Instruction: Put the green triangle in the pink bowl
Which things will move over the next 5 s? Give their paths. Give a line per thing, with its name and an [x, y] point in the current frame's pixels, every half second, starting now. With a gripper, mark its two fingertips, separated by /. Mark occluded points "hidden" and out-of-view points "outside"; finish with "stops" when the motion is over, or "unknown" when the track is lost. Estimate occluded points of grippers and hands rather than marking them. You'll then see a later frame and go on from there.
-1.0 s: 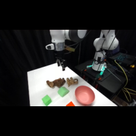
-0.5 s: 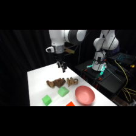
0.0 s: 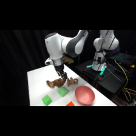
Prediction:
green foam triangle: [63, 92] [63, 92] [63, 92] [62, 91] [62, 91] [64, 90] [70, 87] [79, 88] [83, 90] [83, 92] [83, 98]
black robot gripper: [59, 76]/[65, 81] [62, 83]/[67, 88] [62, 87]/[68, 92] [63, 89]/[67, 92] [63, 89]/[65, 91] [65, 88]/[67, 89] [70, 85]/[72, 85] [78, 85]/[80, 86] [82, 86]/[85, 87] [80, 86]/[87, 88] [77, 84]/[87, 88]

